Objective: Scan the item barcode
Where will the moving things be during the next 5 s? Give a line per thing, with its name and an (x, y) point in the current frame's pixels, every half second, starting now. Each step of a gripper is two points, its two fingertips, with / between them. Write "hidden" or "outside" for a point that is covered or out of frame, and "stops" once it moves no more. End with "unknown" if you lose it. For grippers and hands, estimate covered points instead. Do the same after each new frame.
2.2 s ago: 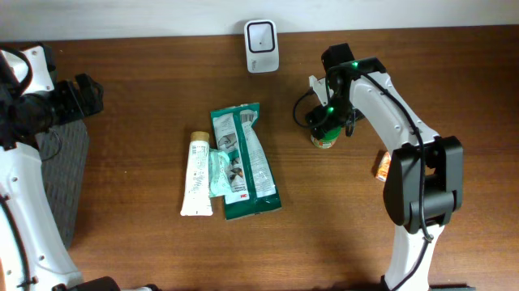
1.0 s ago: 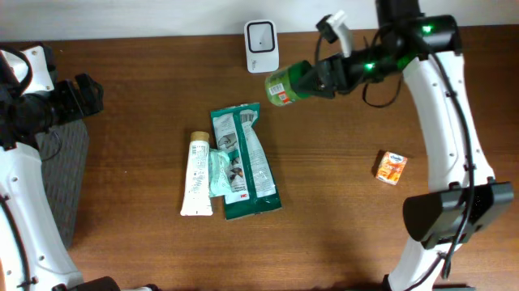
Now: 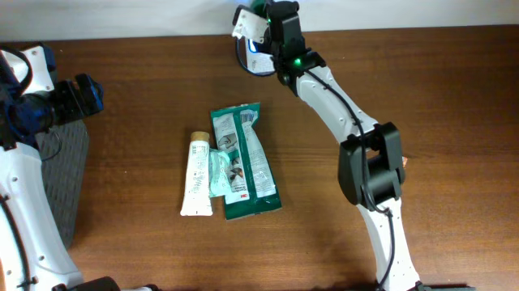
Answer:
green-lidded jar: (259, 6) (340, 103) (375, 138) stops
large green and white pouch: (245, 161) (245, 161) (245, 161) (245, 161) (245, 161) (270, 142) (270, 142) (259, 150) (239, 154) (276, 86) (288, 57)
robot's right gripper: (260, 24)/(267, 5) (342, 117)/(363, 113) (355, 122)/(393, 126) (253, 161)/(272, 159) (234, 181)/(247, 181) (285, 138)/(298, 141) (294, 133)/(310, 125) (268, 150)/(283, 149) (240, 161)/(241, 161) (277, 95)/(277, 95) (307, 42)/(307, 42)

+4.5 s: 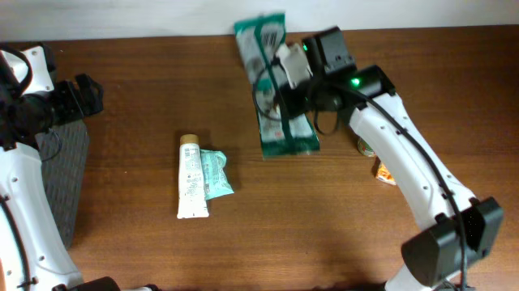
green-lidded jar: (375, 138) (375, 138) (375, 138) (375, 138) hidden (420, 143) stops
large green and white pouch: (276, 86) (288, 57) (308, 47) (352, 109) (381, 151) (370, 152) stops
small mint-green packet: (215, 174) (215, 174) (215, 174) (215, 174) (215, 174) (218, 173) (232, 171) (247, 168) (252, 168) (254, 169) (256, 154)
small orange tissue pack: (391, 167) (391, 167) (391, 167) (393, 168) (401, 171) (402, 174) (402, 174) (402, 174) hidden hidden hidden
robot's right gripper: (277, 95)/(277, 95) (307, 42)/(307, 42) (317, 24)/(317, 24) (339, 134)/(340, 134) (394, 154)/(395, 154) (337, 97)/(375, 101) (208, 155)/(228, 146) (249, 152)/(249, 152) (248, 125)/(258, 117) (259, 152)/(271, 148) (262, 161)/(279, 166)

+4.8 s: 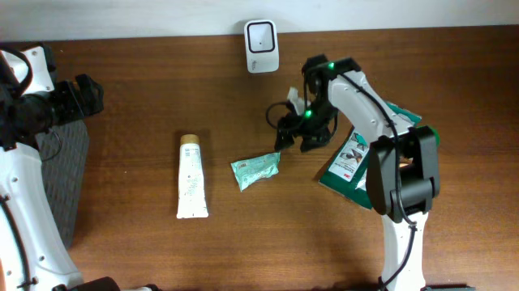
small mint-green packet: (255, 170) (257, 129) (259, 89) (261, 52) (266, 31) (270, 11) (284, 45) (320, 98) (337, 140) stops
white tube with gold cap: (191, 177) (191, 177) (191, 177) (191, 177) (191, 177) (191, 177) (191, 177) (191, 177) (191, 177) (191, 177) (215, 176)
robot's right gripper: (276, 151)/(298, 151) (257, 165)/(258, 165) (288, 117)/(288, 117) (272, 21)/(272, 21) (262, 22)/(262, 22) (263, 13)/(263, 12) (274, 3)/(274, 2) (336, 101)/(336, 101) (340, 122)/(367, 124) (208, 162)/(231, 159) (199, 182)/(199, 182)

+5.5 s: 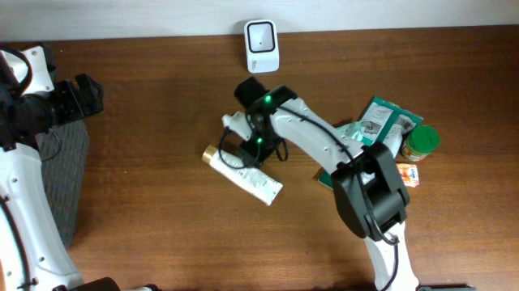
white tube with gold cap: (243, 175) (242, 170) (236, 163) (232, 158) hidden (282, 34) (322, 72) (368, 147) (365, 151) stops
robot's right gripper: (247, 165)/(259, 151) (255, 168)/(266, 159) (225, 167)/(225, 167) (251, 110)/(251, 110) (285, 16)/(285, 15) (282, 34)/(282, 34) (325, 50)/(326, 50) (364, 145)/(367, 146) (351, 121)/(372, 124) (342, 119)/(368, 121) (340, 119)/(371, 121)

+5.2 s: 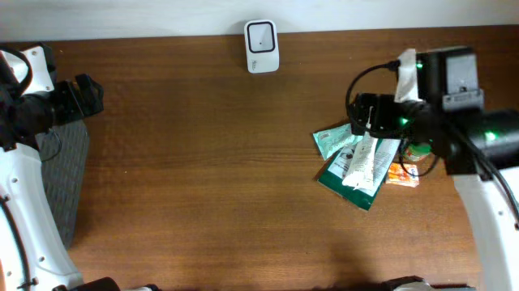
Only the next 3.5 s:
robot's left gripper: (54, 101)/(98, 86) (53, 101)/(97, 86) (53, 101)/(97, 86) (53, 101)/(97, 86) (65, 97)/(125, 99) (107, 190)/(152, 181) stops
robot's right gripper: (350, 110)/(396, 112) (406, 120)/(457, 130) (382, 169)/(419, 178) stops

